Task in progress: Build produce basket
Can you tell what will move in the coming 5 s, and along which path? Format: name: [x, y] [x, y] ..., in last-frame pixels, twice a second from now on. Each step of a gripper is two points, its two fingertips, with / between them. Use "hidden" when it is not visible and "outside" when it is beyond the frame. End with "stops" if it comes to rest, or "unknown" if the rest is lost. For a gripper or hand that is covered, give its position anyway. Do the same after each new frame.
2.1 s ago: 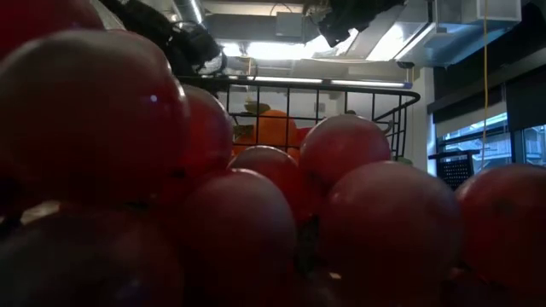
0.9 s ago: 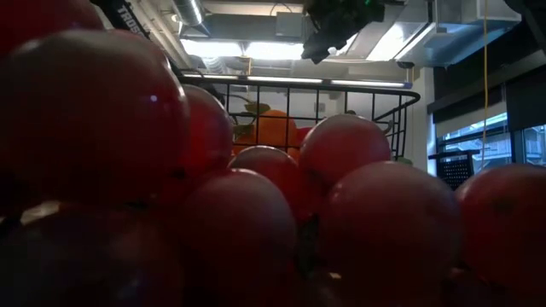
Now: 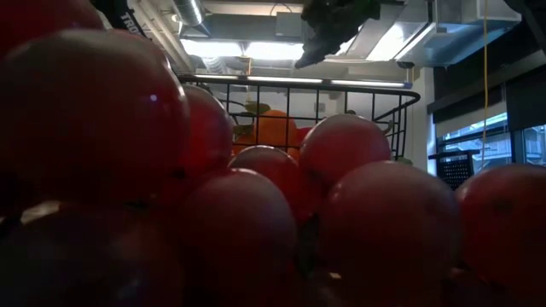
orange carrot: hidden hidden hidden hidden hidden hidden [247, 101] [251, 89] [248, 99] [243, 115] [239, 130]
robot's left gripper: [218, 181]/[216, 185] [221, 184]/[219, 187] [223, 184]/[221, 187] [221, 186]/[221, 187] [219, 184]/[219, 184] [213, 159]/[213, 159] [223, 111]/[223, 111] [232, 84]/[232, 84] [221, 112]/[221, 112] [219, 119]/[219, 119] [219, 126]/[218, 125]
robot's right gripper: [300, 63]/[297, 67] [301, 63]/[297, 67] [299, 62]/[296, 66] [299, 62]/[296, 66] [299, 62]/[296, 66] [304, 63]/[301, 67] [312, 65]/[309, 70] [316, 69]/[313, 73] [320, 68]/[316, 72] [338, 49]/[329, 56] [337, 49]/[329, 56]

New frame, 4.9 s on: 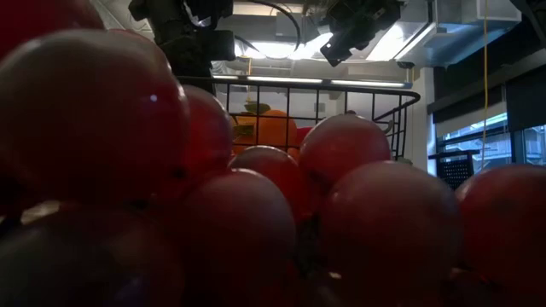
robot's left gripper: [220, 122]/[219, 121] [221, 115]/[221, 114] [194, 115]/[199, 113] [178, 145]/[184, 144] [184, 168]/[189, 168] [181, 169]/[186, 169] [180, 175]/[185, 176] [184, 175]/[188, 175] [185, 174]/[189, 175] [184, 174]/[189, 175] [186, 183]/[191, 183]

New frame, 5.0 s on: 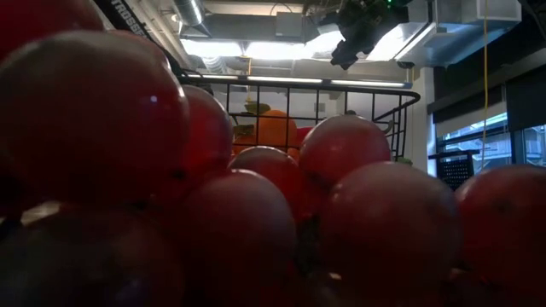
black grape bunch: hidden hidden hidden hidden [227, 84] [230, 66] [235, 90] [239, 114] [240, 119] stops
robot's left gripper: [186, 183]/[191, 183] [189, 183]/[189, 183] [202, 165]/[202, 165] [215, 127]/[215, 127] [225, 66]/[225, 66] [232, 48]/[232, 48] [234, 71]/[234, 71] [234, 105]/[234, 105] [234, 115]/[234, 115] [228, 120]/[229, 118] [225, 98]/[226, 95]
robot's right gripper: [338, 56]/[332, 62] [338, 56]/[332, 62] [338, 56]/[332, 62] [338, 56]/[332, 62] [338, 56]/[332, 62] [338, 56]/[332, 62] [338, 56]/[332, 62] [345, 56]/[338, 62] [353, 49]/[345, 56] stops

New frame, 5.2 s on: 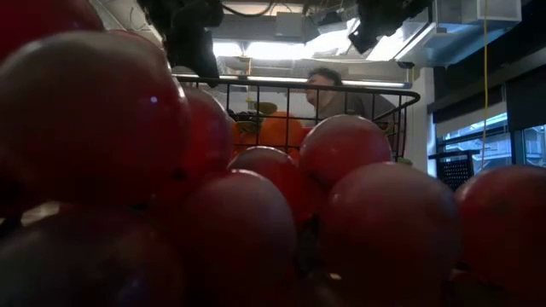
robot's left gripper: [220, 88]/[222, 86] [212, 87]/[215, 85] [206, 93]/[209, 93] [199, 99]/[202, 97] [200, 98]/[203, 97] [200, 98]/[204, 97] [204, 97]/[207, 95] [208, 94]/[210, 92] stops
robot's right gripper: [363, 40]/[354, 47] [381, 37]/[376, 45] [390, 79]/[397, 81] [369, 87]/[376, 93] [370, 95]/[378, 100] [372, 117]/[381, 121] [377, 156]/[387, 157] [384, 173]/[394, 174] [385, 180]/[394, 180] [388, 180]/[388, 180] [374, 156]/[374, 156]

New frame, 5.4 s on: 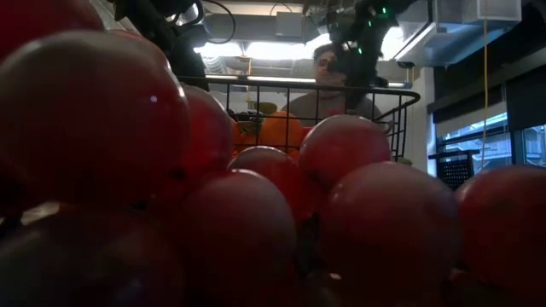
magenta grape bunch: [346, 128] [329, 87] [312, 66] [298, 93] [296, 104] [298, 111] stops
robot's left gripper: [208, 94]/[210, 92] [208, 94]/[210, 92] [208, 94]/[210, 92] [207, 95]/[208, 94] [207, 95]/[207, 94] [207, 95]/[207, 94] [207, 95]/[208, 94] [204, 97]/[204, 96] [172, 102]/[175, 99] [113, 106]/[118, 104] [72, 117]/[79, 116]
robot's right gripper: [350, 115]/[350, 115] [324, 71]/[324, 71] [311, 53]/[311, 53] [296, 72]/[296, 72] [289, 87]/[289, 87] [287, 104]/[287, 104] [290, 106]/[291, 106] [290, 104]/[292, 107] [293, 95]/[293, 99] [291, 70]/[291, 73] [287, 35]/[285, 43]

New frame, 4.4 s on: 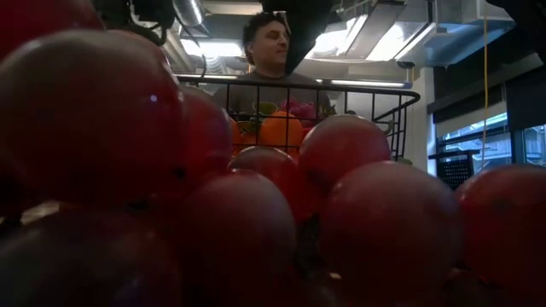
robot's left gripper: [128, 107]/[132, 104] [83, 107]/[90, 106] [73, 162]/[79, 161] [62, 175]/[68, 175] [68, 177]/[74, 178] [55, 191]/[61, 192] [69, 184]/[72, 184] [58, 183]/[59, 183] [56, 184]/[57, 185] [57, 184]/[59, 186] [45, 192]/[47, 193]
robot's right gripper: [288, 72]/[288, 74] [287, 39]/[286, 46] [290, 35]/[287, 42] [293, 36]/[290, 43] [294, 36]/[291, 44] [294, 36]/[291, 44] [294, 36]/[291, 44] [294, 36]/[291, 44] [294, 36]/[291, 44] [295, 37]/[292, 44] [298, 37]/[295, 45]

